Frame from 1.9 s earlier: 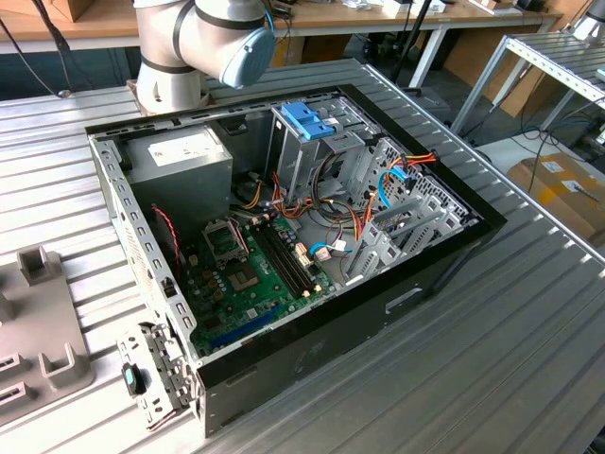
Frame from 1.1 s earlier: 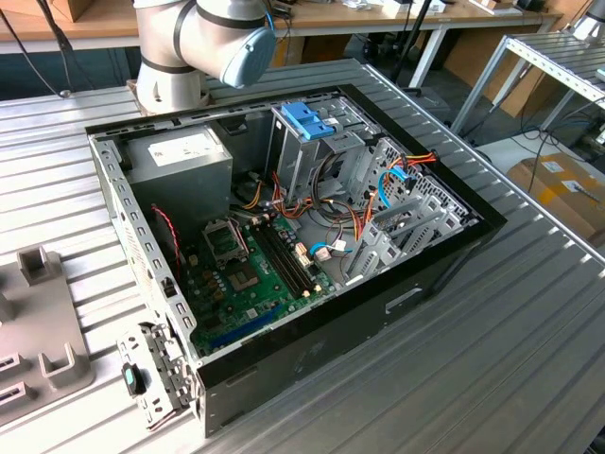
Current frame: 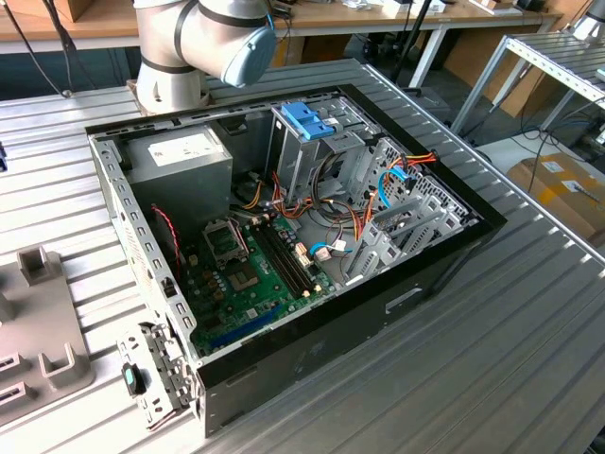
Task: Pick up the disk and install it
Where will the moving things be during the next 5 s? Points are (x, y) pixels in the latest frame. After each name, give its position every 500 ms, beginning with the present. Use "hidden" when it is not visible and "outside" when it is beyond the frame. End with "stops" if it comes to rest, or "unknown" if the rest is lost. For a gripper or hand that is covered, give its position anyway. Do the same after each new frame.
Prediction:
hard disk in blue caddy: (2, 157) (4, 146) (6, 135) (8, 124) (10, 113) (13, 103) (17, 96) (21, 90) (27, 86) (34, 83) (41, 81)

